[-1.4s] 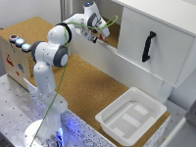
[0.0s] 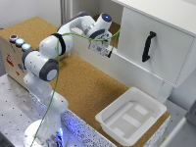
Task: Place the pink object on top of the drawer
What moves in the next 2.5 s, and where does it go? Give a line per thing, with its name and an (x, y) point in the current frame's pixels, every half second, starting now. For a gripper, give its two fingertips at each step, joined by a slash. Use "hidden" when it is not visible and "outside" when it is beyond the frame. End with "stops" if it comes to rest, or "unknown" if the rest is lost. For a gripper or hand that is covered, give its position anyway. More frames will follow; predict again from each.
pink block: (91, 46) (76, 42) (64, 39) hidden hidden hidden
gripper: (96, 45)/(91, 43) (80, 41)/(76, 39) (68, 37)/(64, 36) (61, 33)/(57, 33) (53, 33)/(49, 34) (48, 36)/(44, 38)

